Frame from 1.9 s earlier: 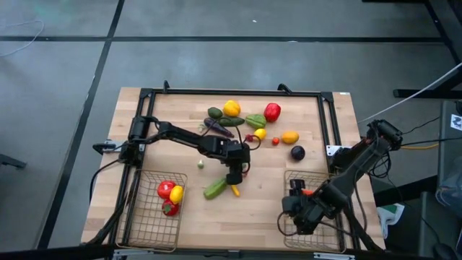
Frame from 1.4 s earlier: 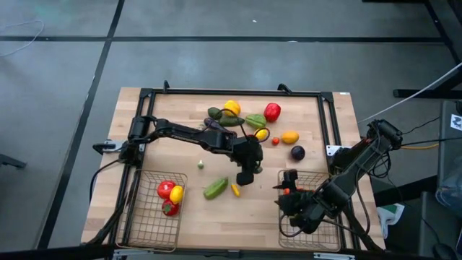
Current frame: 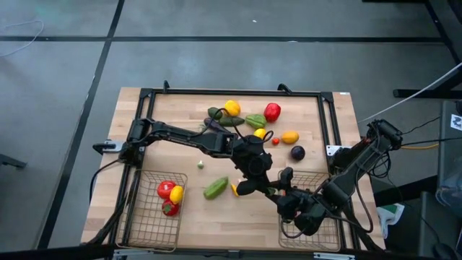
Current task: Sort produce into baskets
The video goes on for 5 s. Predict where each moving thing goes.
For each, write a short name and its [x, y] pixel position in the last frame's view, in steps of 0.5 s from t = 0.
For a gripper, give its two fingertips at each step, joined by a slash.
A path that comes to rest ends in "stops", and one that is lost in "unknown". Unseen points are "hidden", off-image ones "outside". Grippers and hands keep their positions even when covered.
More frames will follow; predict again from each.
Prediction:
robot's left gripper: [271, 189]/[269, 194] [271, 191]/[269, 196] [268, 188]/[264, 197] [261, 184]/[258, 192] [256, 182]/[252, 191] [244, 175]/[242, 185] [242, 178]/[240, 188] [245, 179]/[243, 189] [244, 180]/[242, 189] [243, 182]/[243, 186] [258, 189]/[257, 194]
robot's right gripper: [266, 194]/[265, 185] [266, 194]/[265, 188] [268, 205]/[267, 198] [288, 209]/[286, 202] [296, 198]/[296, 192] [298, 197]/[297, 189] [298, 199]/[297, 187] [296, 201]/[295, 189] [293, 203]/[292, 191] [291, 210]/[289, 198] [278, 208]/[276, 195]

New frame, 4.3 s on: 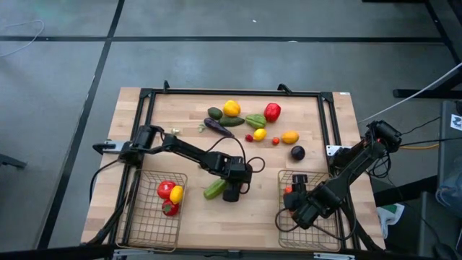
red radish: hidden hidden [262, 192] [266, 193] [267, 194] [268, 195] [271, 196] [273, 198] [275, 199] [276, 201] [283, 206]
robot's left gripper: [243, 181]/[242, 187] [251, 186]/[251, 190] [265, 192]/[264, 196] [269, 194]/[268, 198] [269, 195]/[267, 199] [269, 198]/[268, 202] [273, 198]/[271, 202] [273, 198]/[271, 202] [272, 199]/[271, 203] [275, 196]/[272, 204] [271, 184]/[268, 193]
robot's right gripper: [291, 207]/[290, 195] [282, 209]/[280, 195] [270, 205]/[268, 192] [268, 203]/[266, 191] [267, 202]/[266, 190] [266, 200]/[265, 188] [266, 200]/[265, 188] [266, 198]/[266, 192] [267, 200]/[266, 194] [267, 202]/[266, 196] [289, 202]/[288, 196]

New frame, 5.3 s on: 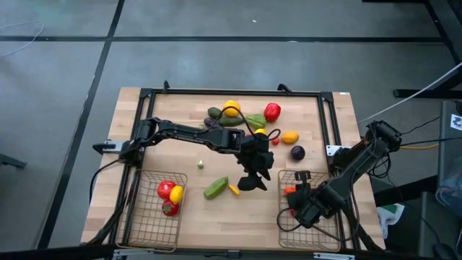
orange mango: [289, 136] [289, 136] [289, 136] [289, 136] [289, 136] [289, 136] [289, 136] [289, 136] [288, 136] [280, 133] [261, 128]
robot's left gripper: [270, 181]/[266, 190] [270, 170]/[267, 179] [259, 153]/[256, 161] [252, 141]/[249, 149] [249, 137]/[246, 145] [248, 138]/[245, 146] [248, 140]/[245, 149] [249, 143]/[245, 152] [248, 143]/[245, 151] [236, 118]/[234, 128] [221, 109]/[221, 120]
robot's right gripper: [296, 199]/[295, 193] [297, 200]/[297, 189] [299, 182]/[299, 169] [295, 138]/[298, 126] [292, 132]/[295, 121] [288, 128]/[293, 112] [290, 140]/[294, 126] [289, 141]/[292, 128] [289, 140]/[293, 130] [283, 140]/[286, 131] [265, 132]/[269, 123]

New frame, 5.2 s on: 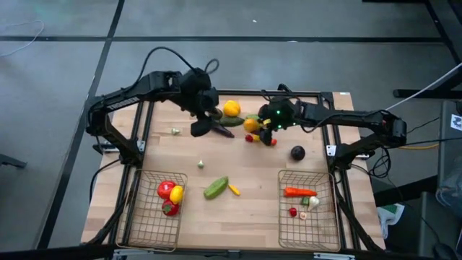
orange mango: [252, 125] [231, 140] [208, 156] [185, 172] [174, 181] [175, 185] [173, 196] stops
red pomegranate: [167, 190] [167, 190] [167, 190] [167, 190] [167, 190] [164, 192] [156, 198] [157, 204] stops
yellow lemon: [176, 194] [176, 194] [176, 194] [176, 194] [176, 194] [174, 203] [167, 212] stops
dark red tomato: [170, 207] [170, 207] [170, 207] [170, 207] [170, 207] [163, 212] [149, 224] [145, 225] stops
robot's left gripper: [218, 115]/[218, 125] [211, 133]/[211, 144] [194, 133]/[194, 145] [180, 126]/[181, 137] [179, 125]/[180, 137] [179, 124]/[181, 136] stops
robot's right gripper: [252, 132]/[255, 123] [230, 142]/[232, 131] [209, 163]/[209, 150] [179, 179]/[179, 166] [177, 187]/[177, 176] [177, 188]/[178, 173] [182, 193]/[180, 174] [207, 166]/[206, 146] [244, 149]/[244, 130] [245, 142]/[247, 125] [246, 139]/[249, 125]

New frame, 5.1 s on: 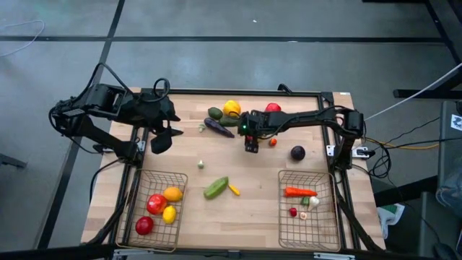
red radish: [249, 138] hidden hidden hidden hidden hidden [287, 198] [291, 204] hidden hidden hidden
robot's left gripper: [180, 121]/[182, 133] [180, 121]/[182, 133] [180, 121]/[182, 133] [180, 121]/[182, 133] [184, 122]/[186, 135] [205, 129]/[205, 142] [225, 132]/[225, 145] [230, 121]/[230, 132] [229, 117]/[230, 127] stops
robot's right gripper: [246, 139]/[248, 126] [246, 140]/[248, 129] [246, 141]/[248, 131] [247, 140]/[248, 135] [245, 143]/[246, 138] [255, 175]/[254, 169] [283, 201]/[283, 195] [290, 206]/[289, 200] [294, 197]/[294, 191] [293, 196]/[293, 189] [296, 202]/[296, 196]

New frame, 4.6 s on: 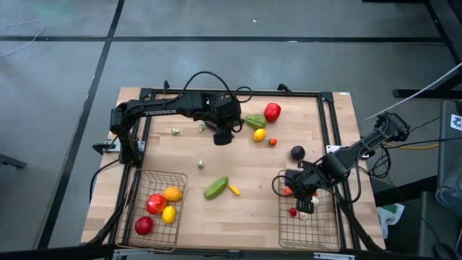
small broccoli floret: [202, 128] [202, 128] [202, 128] [202, 128] [202, 128] [202, 128] [202, 128] [202, 128] [202, 128] [202, 128] [191, 132]
robot's left gripper: [229, 117]/[230, 127] [229, 117]/[230, 127] [229, 117]/[230, 127] [228, 115]/[228, 126] [226, 114]/[228, 124] [226, 114]/[228, 124] [228, 122]/[226, 132] [227, 127]/[223, 136] [229, 127]/[226, 136] [228, 132]/[225, 138] [228, 134]/[226, 138]
robot's right gripper: [294, 197]/[294, 191] [295, 202]/[296, 196] [296, 206]/[296, 197] [295, 207]/[295, 194] [295, 207]/[294, 194] [295, 207]/[294, 194] [288, 206]/[288, 192] stops

